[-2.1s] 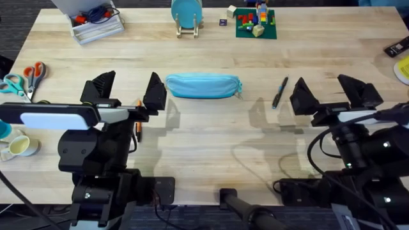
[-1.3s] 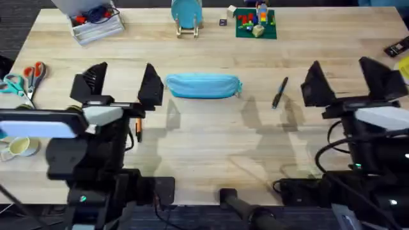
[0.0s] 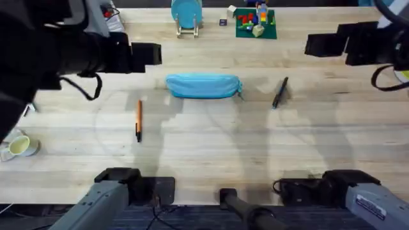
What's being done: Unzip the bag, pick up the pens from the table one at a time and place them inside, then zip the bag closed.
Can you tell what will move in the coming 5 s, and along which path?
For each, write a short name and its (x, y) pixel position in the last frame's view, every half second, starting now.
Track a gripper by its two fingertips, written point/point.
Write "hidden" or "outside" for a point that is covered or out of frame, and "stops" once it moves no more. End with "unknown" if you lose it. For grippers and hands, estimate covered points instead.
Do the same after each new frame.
robot's left gripper: (111, 54)/(149, 55) (117, 59)/(153, 60) (127, 54)/(158, 69) (137, 49)/(160, 70) (161, 60)/(173, 79) (169, 71)/(177, 89) (170, 72)/(177, 90) (175, 76)/(176, 76) stops
robot's right gripper: (312, 43)/(351, 41) (312, 43)/(350, 41) (312, 43)/(351, 41) (312, 43)/(351, 41) (312, 43)/(351, 41) (312, 43)/(351, 41) (312, 43)/(351, 41) (312, 43)/(351, 41) (312, 43)/(351, 41) (294, 57)/(326, 54) (275, 74)/(299, 65)

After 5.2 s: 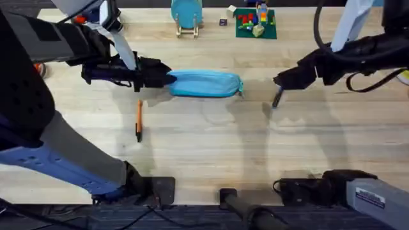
robot's right gripper: (276, 76)/(298, 62) (272, 83)/(289, 62) (267, 87)/(280, 66) (266, 86)/(279, 68) (254, 92)/(265, 76) (246, 87)/(261, 75) (239, 89)/(257, 81) (236, 86)/(255, 77) (235, 90)/(253, 81) (234, 91)/(249, 83) (238, 87)/(239, 86)

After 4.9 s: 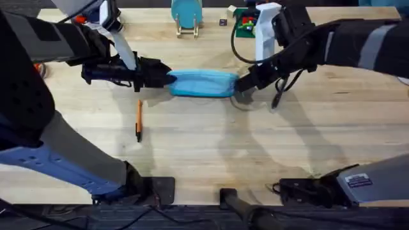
robot's right gripper: (236, 88)/(241, 85) (238, 87)/(238, 87) (240, 87)/(240, 87) (240, 78)/(241, 78) (240, 73)/(240, 73) (236, 68)/(236, 68) (229, 67)/(229, 67) (221, 70)/(221, 70) (216, 69)/(216, 69) (216, 69)/(216, 69) (205, 70)/(205, 70)

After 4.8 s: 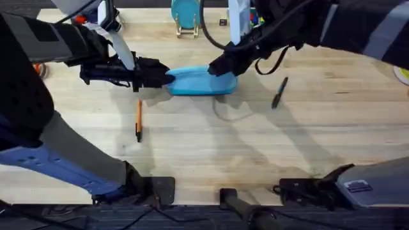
robot's left gripper: (175, 75)/(175, 75) (175, 75)/(175, 75) (175, 75)/(175, 75) (175, 75)/(175, 75) (175, 75)/(175, 75) (175, 75)/(175, 75) (175, 75)/(175, 75) (175, 75)/(175, 75) (175, 75)/(175, 75) (174, 70)/(177, 78) (173, 63)/(179, 82)
robot's right gripper: (210, 70)/(210, 70) (199, 70)/(199, 70) (189, 72)/(189, 72) (182, 73)/(182, 73) (175, 74)/(175, 74) (172, 73)/(172, 73) (171, 73)/(171, 73) (170, 80)/(174, 74) (162, 91)/(176, 69) (165, 60)/(186, 32) (174, 48)/(199, 22)

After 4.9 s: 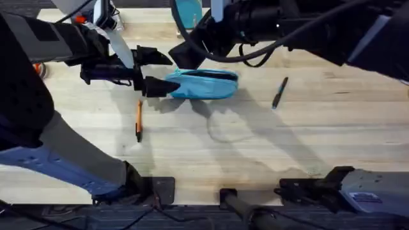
robot's left gripper: (173, 63)/(179, 82) (173, 63)/(179, 82) (173, 63)/(179, 82) (173, 63)/(179, 82) (172, 67)/(179, 84) (160, 63)/(169, 82) (150, 59)/(165, 80) (142, 63)/(162, 82) (143, 72)/(165, 89) stops
robot's right gripper: (174, 49)/(199, 23) (174, 48)/(199, 22) (174, 48)/(199, 22) (174, 48)/(199, 22) (174, 48)/(199, 22) (174, 48)/(200, 22) (174, 48)/(200, 22) (192, 69)/(216, 46) (210, 80)/(235, 62) (241, 75)/(269, 59) (252, 89)/(276, 65)

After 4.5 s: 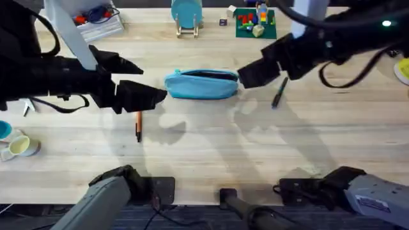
robot's right gripper: (241, 75)/(269, 59) (252, 89)/(276, 65) (264, 76)/(264, 76) (264, 76)/(264, 76) (267, 72)/(267, 72) (263, 64)/(263, 64) (252, 67)/(252, 67) (251, 62)/(251, 62) (250, 60)/(250, 60) (246, 67)/(246, 67) (239, 73)/(239, 73)

